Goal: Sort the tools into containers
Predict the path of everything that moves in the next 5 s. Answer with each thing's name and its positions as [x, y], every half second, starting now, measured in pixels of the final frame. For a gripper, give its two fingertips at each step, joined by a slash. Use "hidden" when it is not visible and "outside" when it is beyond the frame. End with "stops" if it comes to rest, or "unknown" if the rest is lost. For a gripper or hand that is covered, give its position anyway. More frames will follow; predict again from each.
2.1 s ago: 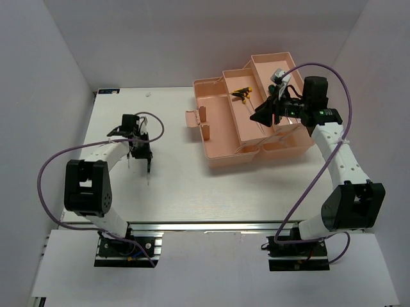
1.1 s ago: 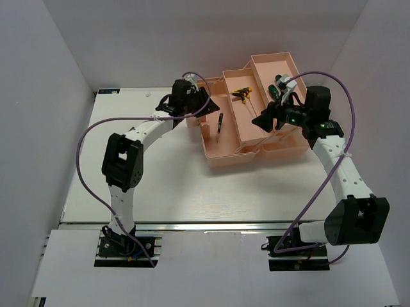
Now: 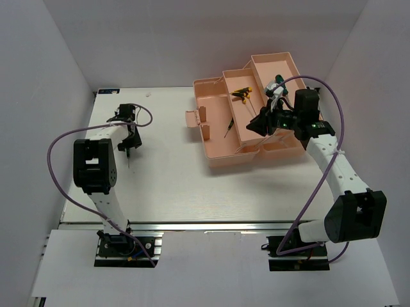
small black-green screwdriver: [128, 152] [127, 151] [146, 136] [192, 133] [225, 131] stops
small black-green screwdriver: hidden hidden hidden hidden [120, 129] [120, 129] hidden hidden hidden hidden [158, 131]
robot's left gripper: [124, 150]/[134, 147] [123, 147]/[125, 146] [143, 139]/[144, 139] [211, 113]/[212, 112] [186, 97]/[191, 95] [130, 124]/[140, 122] [113, 133]/[127, 134] [109, 125]/[122, 126] [111, 130]/[124, 130] [123, 132]/[125, 131] [155, 137]/[156, 137]
robot's right gripper: [247, 126]/[250, 121] [247, 126]/[251, 122] [247, 125]/[251, 121] [246, 126]/[251, 121] [247, 126]/[253, 119] [244, 134]/[252, 121] [243, 137]/[250, 125] [242, 137]/[249, 124] [242, 132]/[249, 120] [242, 129]/[249, 118] [246, 123]/[254, 114]

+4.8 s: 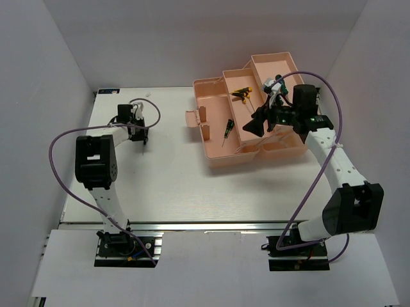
small black-green screwdriver: [144, 139] [184, 115] [216, 123] [219, 135] [215, 138] [216, 137] stops
robot's left gripper: [144, 138]/[146, 138] [182, 111]/[183, 111] [218, 109]/[224, 106] [214, 108]/[216, 107] [196, 128]/[205, 127] [189, 128]/[198, 126] [187, 132]/[196, 130] [187, 135]/[196, 133] [188, 136]/[197, 134] [192, 135]/[201, 133] [193, 133]/[201, 131]
robot's right gripper: [243, 126]/[251, 116] [259, 114]/[259, 114] [297, 98]/[311, 96] [329, 112]/[340, 115] [311, 134]/[319, 136] [307, 131]/[315, 132] [311, 131]/[320, 131] [318, 135]/[326, 137] [316, 125]/[323, 127] [304, 127]/[310, 129] [307, 129]/[307, 129]

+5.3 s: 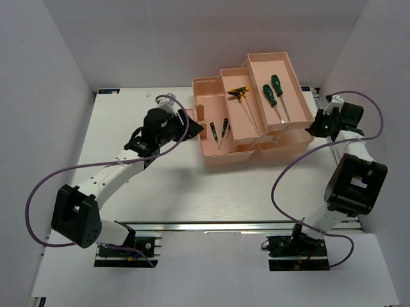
pink plastic toolbox: [252, 111] [256, 108] [251, 104] [243, 105] [241, 106] [240, 108] [234, 112] [226, 118] [222, 122] [217, 126] [212, 131]
small black-green screwdriver: [215, 134] [219, 135] [222, 136] [221, 137] [218, 140] [217, 142] hidden hidden hidden hidden hidden
large green-handled screwdriver: [272, 100] [261, 98] [251, 99] [242, 104] [238, 109] [234, 113] [228, 119] [222, 127] [219, 130] [217, 133] [215, 134]
large green-handled screwdriver: [279, 93] [268, 90] [256, 91] [246, 96] [241, 100] [238, 103] [231, 109] [223, 118] [223, 121] [219, 122] [215, 124]
yellow-black T-handle hex keys: [242, 99] [237, 99] [230, 100] [223, 102] hidden hidden hidden hidden hidden hidden hidden
robot's left gripper: [194, 130]/[202, 127] [207, 114]/[215, 112] [230, 81]/[238, 77] [239, 73]/[246, 66] [240, 68]/[246, 61] [241, 68]/[242, 67] [227, 74]/[227, 73] [208, 94]/[208, 92] [203, 110]/[203, 105] [187, 124]/[189, 119] [171, 156]/[175, 151]
robot's right gripper: [308, 127]/[308, 127] [314, 107]/[314, 107] [301, 90]/[302, 90] [279, 94]/[280, 93] [270, 100]/[271, 99] [253, 112]/[264, 100] [237, 155]/[235, 146] [240, 173]/[236, 164] [238, 174]/[235, 165] [233, 168]/[232, 160] [228, 141]/[233, 126]

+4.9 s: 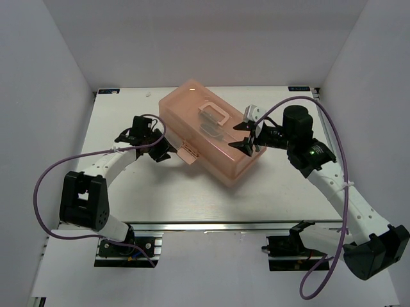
robot's left gripper: [170, 156]/[176, 151] [166, 164]/[168, 162] [171, 169]/[174, 166] [189, 155]/[189, 154] [190, 153]/[190, 153] [191, 149]/[191, 149] [193, 152]/[193, 152] [192, 152]/[192, 151] [193, 151]/[193, 151] [192, 150]/[193, 149] [163, 143]/[167, 138]
robot's right gripper: [228, 142]/[233, 127] [222, 125]/[230, 117] [230, 105]/[239, 100] [230, 114]/[238, 109] [230, 114]/[238, 109] [230, 114]/[238, 110] [231, 113]/[239, 109] [232, 113]/[240, 109] [233, 113]/[240, 109] [233, 114]/[241, 109] [244, 107]/[258, 100]

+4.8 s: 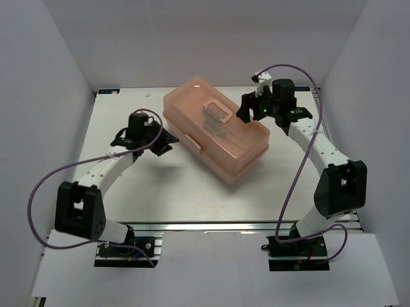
pink plastic toolbox: [216, 129] [216, 129] [216, 129] [216, 129] [217, 129] [217, 129] [218, 127] [225, 122] [231, 119] [231, 118] [237, 115]
large green-handled screwdriver: [218, 130] [218, 130] [218, 130] hidden hidden hidden hidden [228, 120] [236, 119] [236, 119] hidden
large green-handled screwdriver: [219, 121] [219, 121] hidden hidden hidden hidden hidden [229, 112] [237, 111] hidden hidden
robot's left gripper: [172, 147]/[178, 140] [155, 148]/[156, 147] [140, 159]/[146, 152] [141, 164]/[147, 157] [146, 161]/[153, 154] [148, 160]/[154, 153] [148, 159]/[154, 152] [149, 159]/[155, 153] [156, 155]/[162, 149] [167, 129]/[172, 123] [169, 97]/[174, 92]
robot's right gripper: [238, 113]/[251, 107] [217, 111]/[223, 103] [197, 125]/[204, 114] [200, 120]/[201, 119] [207, 127]/[213, 120] [203, 136]/[211, 126] [204, 133]/[211, 127] [221, 122]/[227, 120] [240, 120]/[243, 119] [231, 131]/[241, 117] [236, 129]/[243, 117]

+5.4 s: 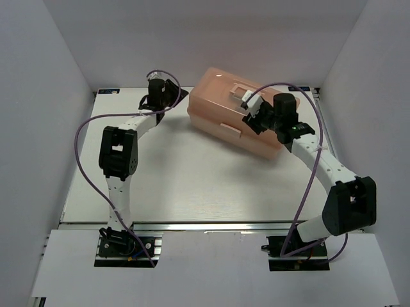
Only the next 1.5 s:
pink plastic toolbox: [242, 112] [257, 106] stops
robot's left gripper: [184, 96]/[188, 93] [201, 114]/[204, 112] [171, 96]/[182, 90] [146, 124]/[163, 121]
robot's right gripper: [249, 122]/[256, 111] [266, 116]/[278, 103] [266, 101]/[283, 86] [241, 137]/[257, 126]

